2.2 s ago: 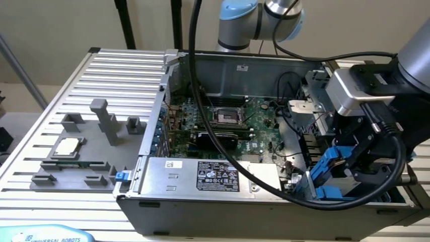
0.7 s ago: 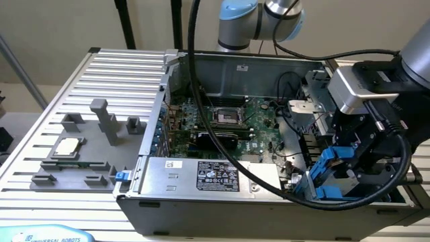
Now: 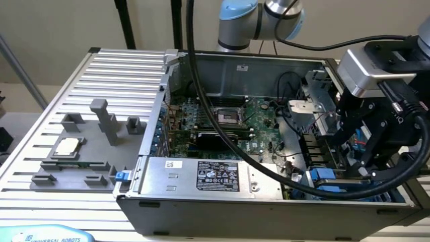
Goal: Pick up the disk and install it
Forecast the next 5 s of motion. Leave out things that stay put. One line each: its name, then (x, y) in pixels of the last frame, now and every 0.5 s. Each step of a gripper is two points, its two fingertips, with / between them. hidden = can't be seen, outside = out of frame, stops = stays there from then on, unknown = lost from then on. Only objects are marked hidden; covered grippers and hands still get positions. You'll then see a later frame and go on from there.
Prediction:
gripper: (333, 144)/(347, 173) (336, 143)/(350, 172) (337, 143)/(351, 172) (337, 143)/(351, 172) (337, 143)/(351, 172) (339, 143)/(353, 172) (349, 143)/(363, 172) (361, 147)/(370, 165) (370, 148)/(377, 160) (369, 147)/(376, 158) (365, 146)/(371, 158)

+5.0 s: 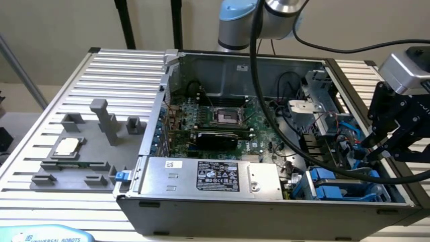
gripper: (365, 146)/(371, 158) (361, 148)/(367, 159) (358, 148)/(365, 161) (353, 144)/(365, 166) (357, 151)/(369, 174) (360, 156)/(373, 180) (361, 159)/(372, 180) (363, 163)/(370, 178) (364, 161)/(372, 176) stops

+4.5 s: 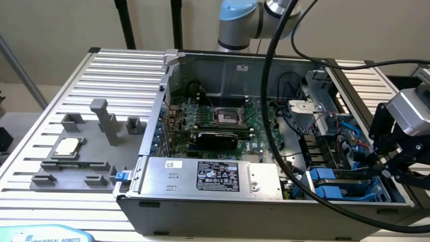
gripper: (364, 161)/(372, 176) (366, 164)/(371, 173) (367, 166)/(369, 170) (365, 166)/(367, 170) (358, 166)/(360, 170) (355, 166)/(357, 170) (354, 168)/(356, 172) (352, 169)/(354, 172) stops

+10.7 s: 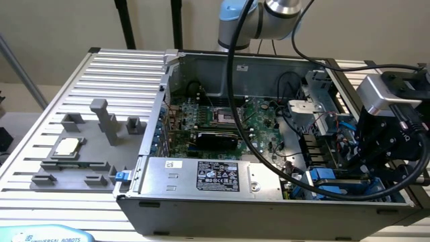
gripper: (350, 168)/(351, 171) (350, 168)/(351, 172) (349, 167)/(351, 171) (349, 167)/(351, 170) (350, 167)/(351, 171) (350, 168)/(351, 171) (349, 168)/(351, 172) (349, 169)/(351, 172) (349, 169)/(350, 173) (350, 166)/(353, 172) (357, 158)/(360, 166)

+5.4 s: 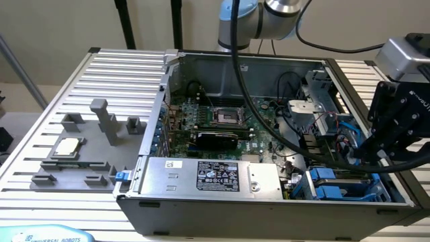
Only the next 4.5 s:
gripper: (362, 151)/(366, 160) (362, 148)/(366, 156) (358, 144)/(362, 151) (354, 144)/(357, 152) (351, 145)/(354, 152) (350, 146)/(353, 154) (351, 148)/(354, 155) (351, 150)/(354, 156) (350, 151)/(352, 155) (345, 151)/(346, 155)

